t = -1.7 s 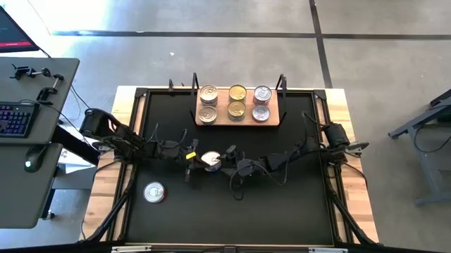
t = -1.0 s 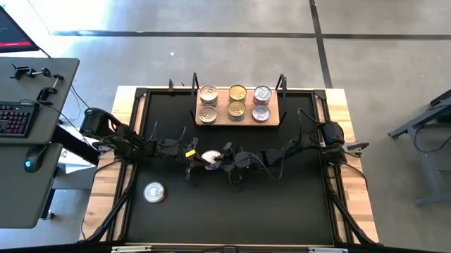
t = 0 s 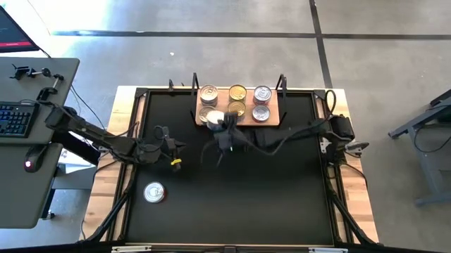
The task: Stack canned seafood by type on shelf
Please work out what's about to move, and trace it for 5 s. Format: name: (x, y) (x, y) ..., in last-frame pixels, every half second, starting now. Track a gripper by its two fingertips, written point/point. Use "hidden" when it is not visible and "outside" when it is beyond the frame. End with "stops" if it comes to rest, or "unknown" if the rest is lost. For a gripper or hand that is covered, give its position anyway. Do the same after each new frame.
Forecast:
blue can with gold lid: (216, 120) (210, 115) (206, 112) stops
left gripper: (183, 150)/(187, 145) (181, 149)/(185, 145) (180, 149)/(185, 145) (180, 149)/(185, 145) (180, 149)/(185, 145) (180, 149)/(185, 145) (180, 149)/(185, 145) (180, 149)/(185, 145) (180, 155)/(184, 151) (171, 174)/(176, 169) (151, 197)/(156, 194)
right gripper: (218, 121)/(216, 129) (212, 115)/(211, 124) (209, 112)/(209, 122) (208, 112)/(208, 122) (209, 112)/(208, 122) (207, 116)/(206, 124) (207, 118)/(204, 124) (208, 116)/(203, 123) (209, 132)/(205, 140) (221, 157)/(219, 166) (245, 163)/(246, 172)

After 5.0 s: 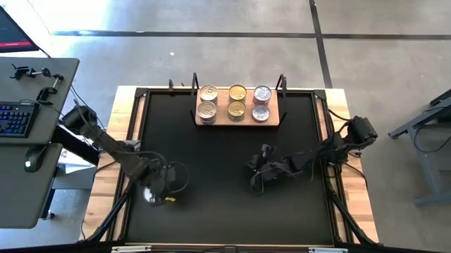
red can with silver lid: (155, 192) (174, 195) (217, 176) (223, 173) (229, 171) (230, 170) (231, 169) (232, 167) (234, 168) (239, 158) (250, 136)
left gripper: (150, 198)/(154, 196) (163, 198)/(167, 195) (186, 184)/(190, 181) (204, 176)/(209, 174) (214, 176)/(218, 173) (218, 176)/(220, 174) (226, 170)/(223, 174) (230, 173)/(227, 170) (231, 172)/(228, 171) (231, 175)/(228, 173) (228, 180)/(227, 177)
right gripper: (247, 164)/(248, 173) (244, 163)/(247, 172) (243, 165)/(247, 173) (236, 177)/(235, 183) (240, 173)/(240, 180) (245, 174)/(245, 182) (245, 176)/(244, 190) (240, 172)/(239, 186) (238, 169)/(238, 181) (241, 157)/(241, 167) (251, 135)/(249, 145)

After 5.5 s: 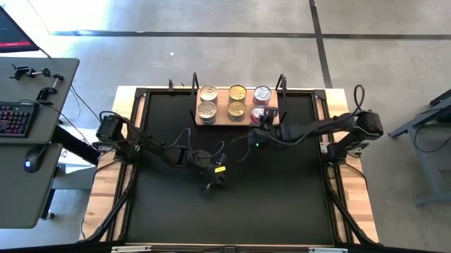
left gripper: (225, 186)/(227, 181) (225, 186)/(228, 180) (225, 186)/(228, 180) (225, 186)/(229, 180) (225, 170)/(228, 165) (219, 144)/(220, 143) (185, 136)/(185, 134) (178, 137)/(178, 135) stops
right gripper: (259, 115)/(256, 124) (262, 116)/(256, 125) (265, 116)/(256, 125) (271, 122)/(262, 133) (277, 142)/(276, 149) (282, 146)/(283, 154) (282, 147)/(283, 154) (282, 147)/(283, 154) (283, 142)/(283, 149) (283, 139)/(283, 146) (282, 146)/(283, 153)

